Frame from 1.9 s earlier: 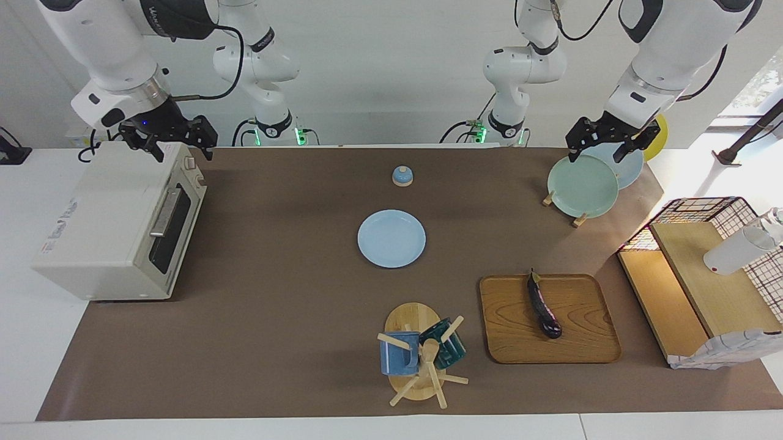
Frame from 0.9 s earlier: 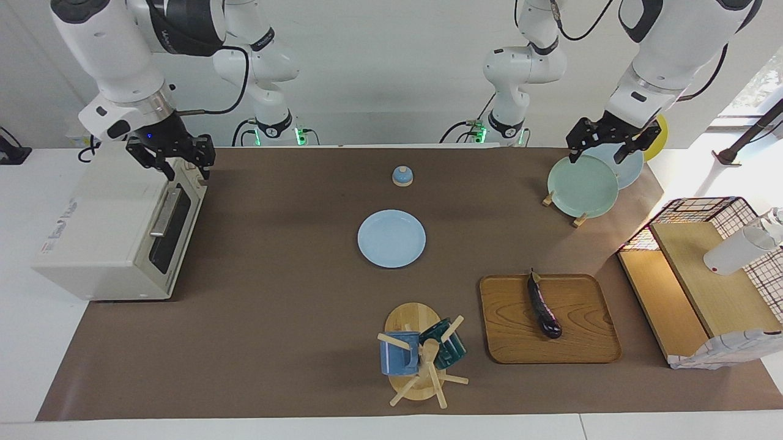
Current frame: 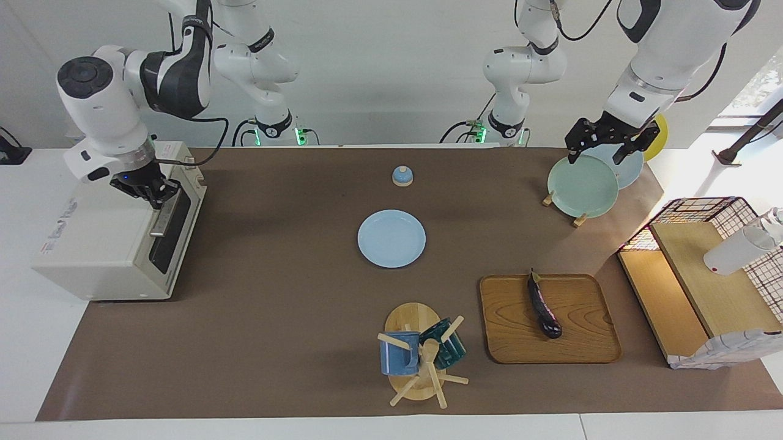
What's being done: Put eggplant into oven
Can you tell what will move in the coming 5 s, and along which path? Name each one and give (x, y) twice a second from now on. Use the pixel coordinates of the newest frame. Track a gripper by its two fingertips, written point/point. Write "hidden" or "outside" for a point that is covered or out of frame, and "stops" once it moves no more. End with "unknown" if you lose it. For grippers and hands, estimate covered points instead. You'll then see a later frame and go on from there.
dark purple eggplant: (543, 307) (543, 307) (543, 307) (543, 307) (543, 307) (543, 307) (543, 307) (543, 308) (532, 298) (473, 259) (400, 237)
oven door with glass window: (170, 230) (170, 230) (172, 230) (189, 234) (201, 241) (207, 245) stops
robot's left gripper: (574, 160)/(616, 160) (574, 160)/(616, 160) (571, 164)/(614, 164) (557, 198)/(598, 198) (540, 273)/(577, 273) (532, 303)/(566, 303) (530, 308)/(560, 308) (532, 308)/(552, 308) (532, 304)/(544, 304) (464, 258)/(476, 258) (391, 237)/(402, 237)
robot's right gripper: (157, 205)/(157, 205) (163, 210)/(163, 210) (171, 214)/(172, 214) (220, 230)/(220, 230) (235, 241)/(236, 241) (244, 249)/(245, 249) (246, 249)/(246, 249) (255, 247)/(255, 247) (273, 238)/(280, 238) (255, 229)/(289, 229) (252, 225)/(288, 226)

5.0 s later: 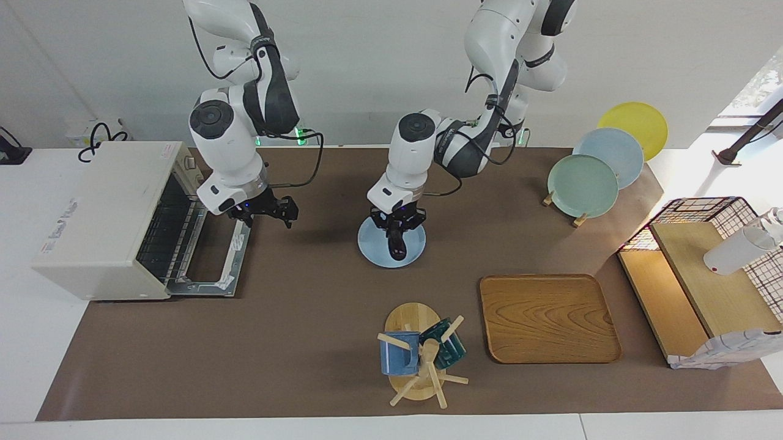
dark purple eggplant: (395, 236) (393, 239) (384, 240) (383, 240) (383, 240) (383, 239) (382, 239) (379, 238) (312, 245) (219, 219) (173, 225)
light blue plate: (391, 238) (391, 238) (391, 238) (391, 238) (391, 238) (391, 238) (390, 238) (385, 238) (321, 242) (230, 215) (185, 223)
robot's left gripper: (388, 236)/(399, 237) (386, 241)/(397, 241) (382, 242)/(407, 242) (433, 235)/(469, 232) (543, 210)/(583, 207) (551, 174)/(592, 172) (552, 173)/(592, 170) (561, 178)/(601, 174) (567, 173)/(608, 171) (565, 167)/(605, 164) (565, 166)/(605, 164)
robot's right gripper: (251, 225)/(287, 226) (247, 222)/(283, 223) (240, 217)/(277, 218) (263, 215)/(300, 215) (371, 213)/(407, 216) (406, 246)/(438, 247) (411, 245)/(429, 245) (417, 241)/(419, 241) (357, 240)/(358, 240) (269, 214)/(270, 214) (211, 214)/(213, 214)

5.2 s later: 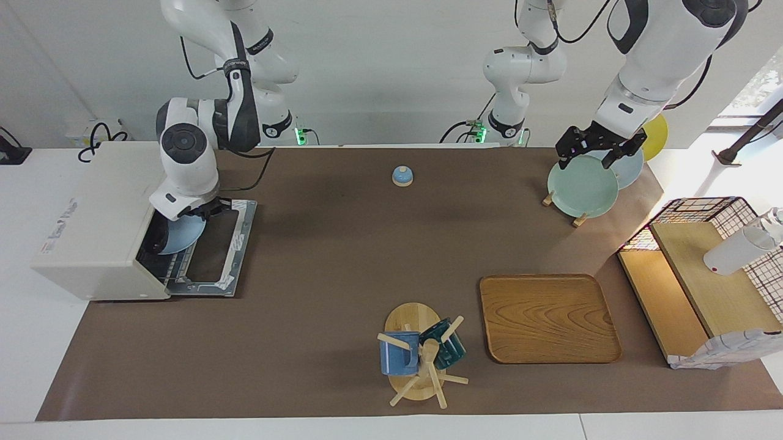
light blue plate: (170, 226) (174, 225) (176, 224) (177, 224) (177, 224) (177, 224) (169, 222) (155, 222) (148, 224) stops
oven door with glass window: (212, 247) (212, 247) (212, 247) (212, 247) (212, 247) (212, 247) (206, 243) (185, 232) (171, 230) stops
robot's right gripper: (205, 218)/(206, 218) (205, 218)/(210, 218) (225, 228)/(232, 228) (257, 249)/(257, 249) (254, 247)/(254, 247) (249, 246)/(250, 246) (244, 239)/(245, 239) (200, 215)/(200, 215) (169, 205)/(169, 205) (149, 150)/(173, 150) (141, 153)/(187, 152)

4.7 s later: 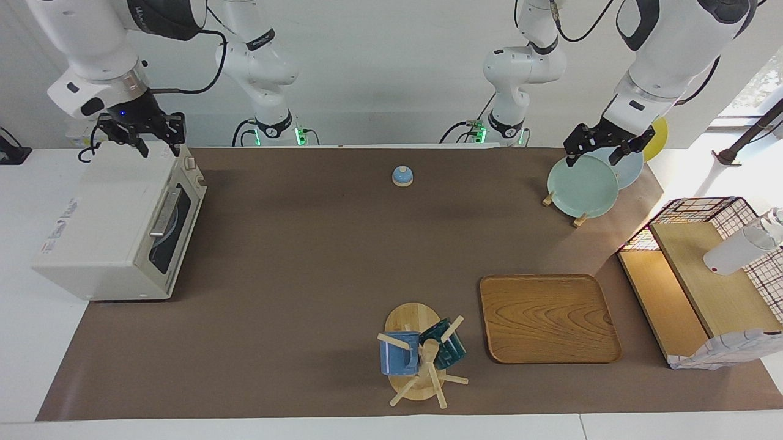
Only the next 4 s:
robot's right gripper: (147, 153)/(175, 153) (152, 155)/(197, 151) (148, 155)/(192, 152) stops

